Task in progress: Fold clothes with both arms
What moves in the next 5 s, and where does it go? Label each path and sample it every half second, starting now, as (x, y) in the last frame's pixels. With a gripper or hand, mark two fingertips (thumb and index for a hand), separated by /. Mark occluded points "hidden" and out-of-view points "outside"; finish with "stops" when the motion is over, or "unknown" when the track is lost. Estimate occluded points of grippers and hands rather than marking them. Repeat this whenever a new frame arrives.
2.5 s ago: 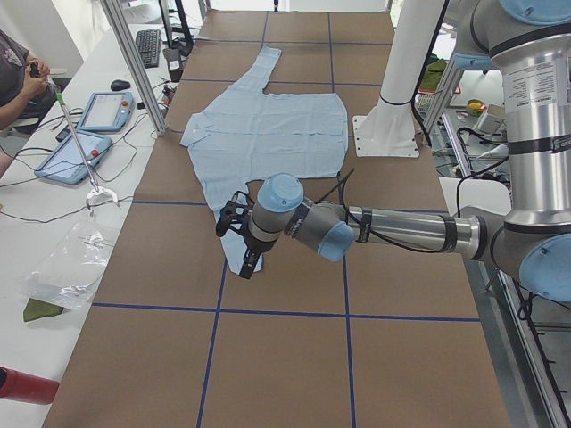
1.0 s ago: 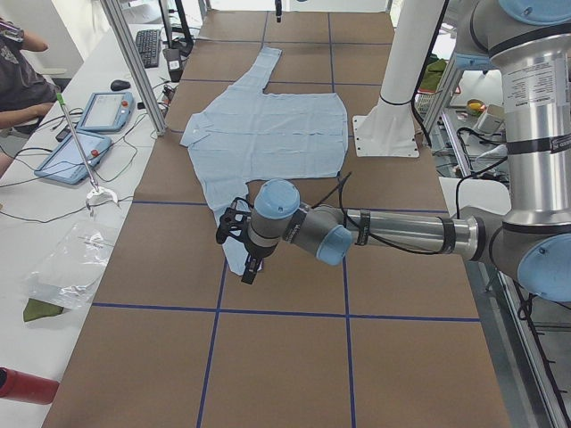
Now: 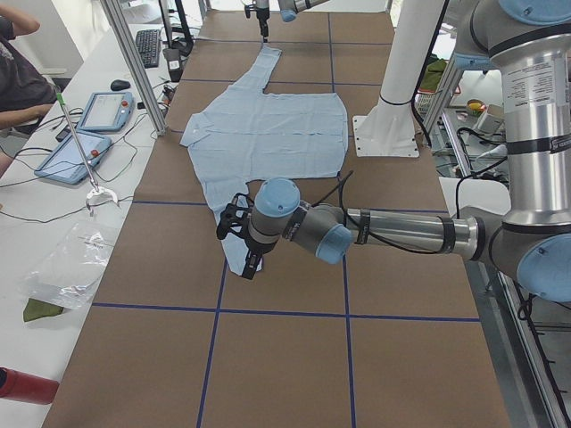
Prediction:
hand on the right: outside outside outside outside outside outside outside (33, 51)/(42, 58) (40, 51)/(49, 57) (47, 52)/(56, 57) (52, 49)/(60, 53)
robot's left gripper: (247, 273)/(257, 245) (248, 271)/(258, 243) (248, 271)/(258, 243) (248, 271)/(258, 243) (248, 271)/(258, 243) (249, 271)/(259, 243) (252, 268)/(262, 240) (256, 268)/(266, 239) stops
robot's right gripper: (265, 43)/(263, 36) (268, 46)/(265, 39) (269, 48)/(266, 42) (268, 48)/(266, 44) (267, 49)/(266, 45) (266, 48)/(266, 48) (262, 44)/(262, 44) (261, 62)/(261, 62) (250, 98)/(250, 98) (238, 122)/(238, 121) (236, 129)/(236, 129)

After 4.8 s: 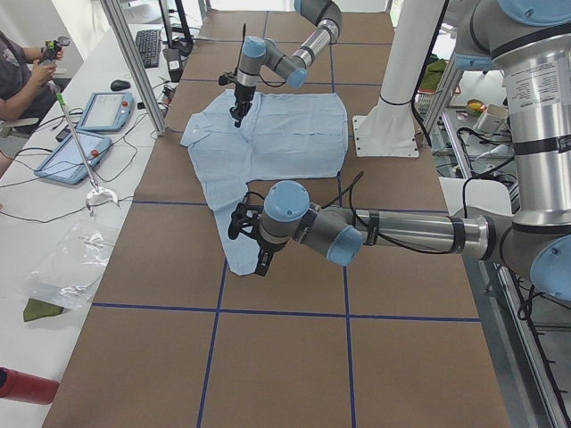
clear water bottle: hidden hidden hidden hidden hidden hidden hidden hidden hidden (13, 149) (11, 167)
hand on the left: (40, 62)/(54, 66) (46, 65)/(60, 67) (51, 66)/(66, 67) (55, 66)/(71, 68) (57, 74)/(69, 75) (58, 82)/(67, 83) (50, 92)/(58, 93) (34, 101)/(41, 104) (17, 111)/(25, 116) (13, 107)/(21, 114) (21, 90)/(29, 96)
hand on the right: (52, 52)/(60, 56) (53, 45)/(61, 49) (57, 47)/(66, 49) (61, 49)/(70, 50) (58, 48)/(68, 49) (54, 47)/(65, 48) outside outside outside outside outside
robot's left gripper: (260, 268)/(270, 239) (261, 266)/(271, 237) (263, 262)/(271, 234) (245, 275)/(253, 247) (228, 281)/(233, 257) (234, 276)/(238, 258) (241, 274)/(243, 263) (242, 275)/(244, 264) (239, 275)/(241, 264) (237, 270)/(237, 267) (236, 269)/(236, 269)
robot's right gripper: (237, 127)/(237, 127) (235, 130)/(235, 130) (229, 135)/(234, 132) (232, 127)/(243, 122) (246, 101)/(257, 97) (254, 89)/(262, 85) stops

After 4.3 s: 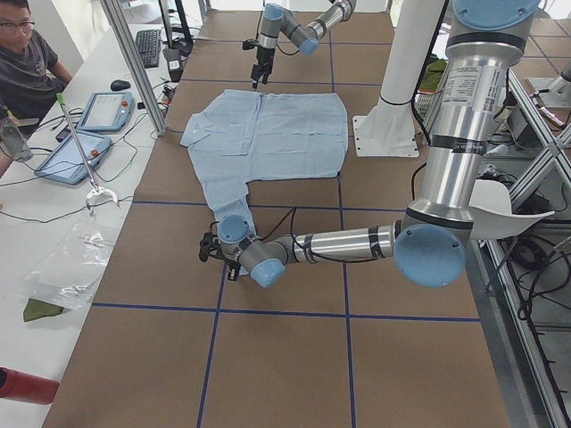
light blue shirt: (259, 149) (259, 149) (259, 149) (259, 149) (259, 149) (259, 149) (259, 149) (259, 148) (261, 145) (263, 141) (264, 138)
clear water bottle: (13, 140) (12, 158) (10, 175) (9, 193) stops
hand on the left: (9, 116)/(17, 122) (17, 98)/(25, 105) (25, 81)/(33, 87) (33, 64)/(42, 70) (34, 75)/(41, 80) (34, 86)/(40, 91) (37, 91)/(42, 96) (41, 90)/(46, 95) (39, 87)/(45, 92) (38, 84)/(44, 90) (43, 85)/(50, 90)
robot's left gripper: (236, 273)/(238, 264) (237, 268)/(237, 268) (231, 273)/(232, 267) (229, 279)/(233, 262) (230, 280)/(234, 263) (232, 279)/(236, 263) (235, 277)/(238, 263) (238, 264)/(238, 264) (235, 204)/(235, 204) (244, 132)/(244, 132) (241, 101)/(241, 101)
robot's right gripper: (255, 89)/(264, 85) (255, 89)/(264, 85) (255, 88)/(264, 84) (256, 87)/(264, 83) (256, 87)/(265, 83) (259, 84)/(267, 80) (260, 82)/(268, 79) (259, 81)/(268, 78) (260, 72)/(267, 68) (261, 59)/(267, 53) (262, 56)/(267, 50)

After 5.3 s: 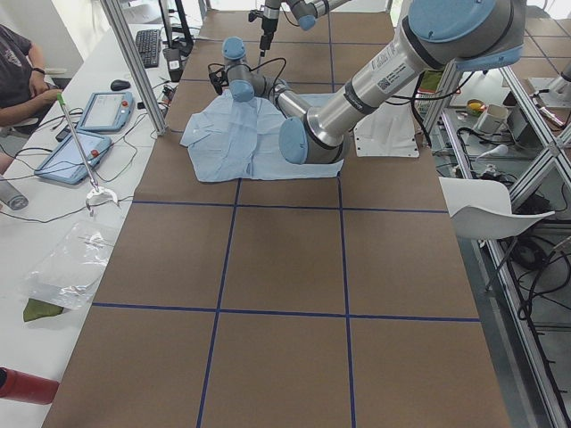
robot's left gripper: (239, 98)/(239, 98) (237, 92)/(236, 92) (237, 91)/(234, 84) (244, 84)/(236, 69) (261, 104)/(255, 87) (266, 118)/(262, 99) (263, 121)/(260, 102) (264, 124)/(260, 105) (265, 125)/(262, 107) (266, 126)/(262, 108) (275, 128)/(271, 111)
robot's right gripper: (262, 57)/(267, 50) (262, 58)/(267, 52) (261, 60)/(266, 53) (265, 67)/(270, 62) (286, 84)/(294, 81) (313, 84)/(320, 79) (328, 93)/(335, 87) (333, 99)/(339, 93) (332, 98)/(337, 94) (333, 97)/(335, 94) (335, 93)/(335, 93)

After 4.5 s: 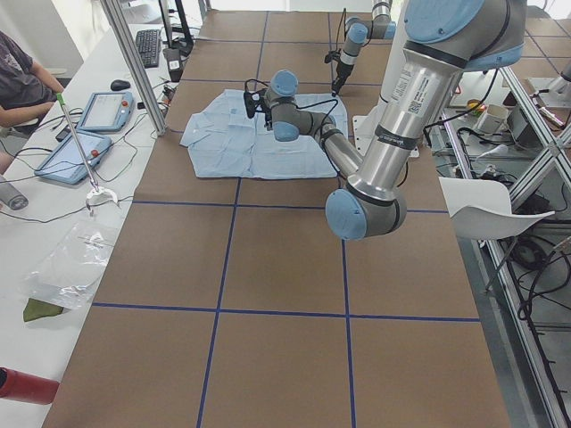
light blue shirt: (266, 136) (266, 136) (266, 136) (266, 136) (266, 135) (265, 132) (264, 129) (262, 127) (255, 128) (248, 130) (244, 131)
robot's left gripper: (266, 126)/(262, 108) (277, 129)/(272, 111) (316, 163)/(311, 147) (335, 178)/(329, 165) (340, 176)/(336, 168) (335, 170)/(335, 170) (340, 150)/(340, 150) (334, 124)/(334, 124) (299, 117)/(299, 117) (264, 121)/(263, 121) (237, 136)/(237, 136)
robot's right gripper: (333, 97)/(335, 95) (336, 93)/(336, 93) (336, 92)/(336, 92) (337, 92)/(337, 92) (336, 92)/(336, 92) (336, 91)/(336, 91) (338, 84)/(338, 84) (325, 66)/(325, 66) (304, 52)/(305, 52) (284, 52)/(284, 52) (259, 61)/(259, 61)

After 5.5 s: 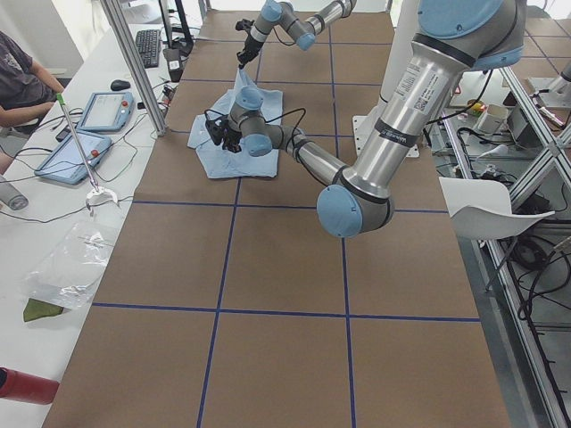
robot's left gripper: (225, 148)/(225, 148) (214, 157)/(214, 157) (205, 163)/(205, 163) (203, 166)/(203, 166) (203, 169)/(201, 165) (204, 172)/(200, 158) (206, 171)/(202, 158) (207, 173)/(202, 160) stops
robot's right gripper: (241, 68)/(241, 68) (232, 75)/(232, 75) (229, 79)/(229, 79) (229, 81)/(229, 81) (228, 82)/(228, 82) (225, 83)/(231, 80) (250, 87)/(257, 84) (272, 92)/(279, 88) (276, 93)/(282, 90) stops

